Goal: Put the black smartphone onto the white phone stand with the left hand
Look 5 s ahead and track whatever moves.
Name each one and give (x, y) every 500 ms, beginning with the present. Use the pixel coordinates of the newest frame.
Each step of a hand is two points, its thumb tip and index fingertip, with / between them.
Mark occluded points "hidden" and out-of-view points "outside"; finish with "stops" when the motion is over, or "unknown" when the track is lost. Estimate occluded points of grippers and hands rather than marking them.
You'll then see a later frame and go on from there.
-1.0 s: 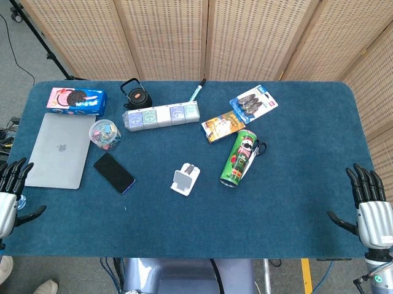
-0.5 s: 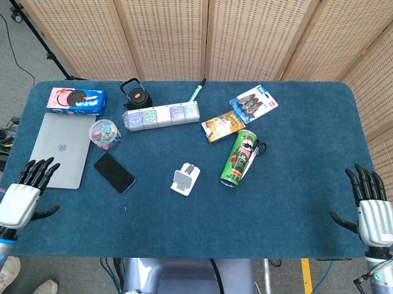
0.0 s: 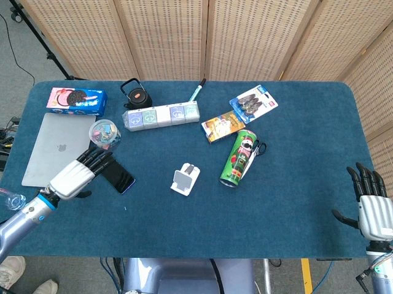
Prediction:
black smartphone: (114, 173) (114, 173) (114, 173) (114, 174) (115, 175) (119, 174) (132, 161) (155, 157) (184, 160) (187, 165) (186, 168)
left robot hand: (91, 193)/(114, 160) (101, 192)/(125, 161) (106, 192)/(131, 163) (107, 192)/(132, 164) (108, 190)/(129, 167) (111, 184)/(130, 166) (128, 168)/(146, 157) (160, 151)/(173, 154) (172, 163)/(196, 156) (176, 165)/(201, 162) (175, 167)/(200, 166)
right robot hand: (333, 211)/(348, 167) (333, 209)/(348, 166) (333, 209)/(347, 166) (332, 209)/(345, 167) (331, 210)/(344, 167) (332, 209)/(345, 166) (334, 209)/(350, 166) (337, 208)/(354, 165) (341, 206)/(359, 164) (345, 208)/(364, 166) (342, 208)/(360, 165)

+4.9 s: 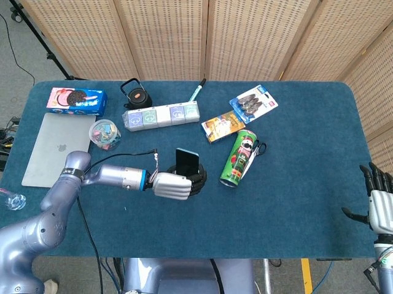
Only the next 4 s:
left robot hand: (175, 167)/(200, 165) (174, 167)/(200, 169) (173, 167)/(200, 171) (174, 169)/(201, 172) (173, 169)/(201, 173) (173, 170)/(201, 174) (173, 170)/(209, 181) (172, 169)/(209, 182) (146, 171)/(179, 173)
right robot hand: (342, 208)/(360, 165) (342, 209)/(360, 166) (341, 209)/(360, 166) (341, 209)/(359, 167) (341, 210)/(358, 167) (341, 211)/(358, 167) (340, 211)/(358, 168) (340, 212)/(357, 169) (334, 216)/(348, 171)

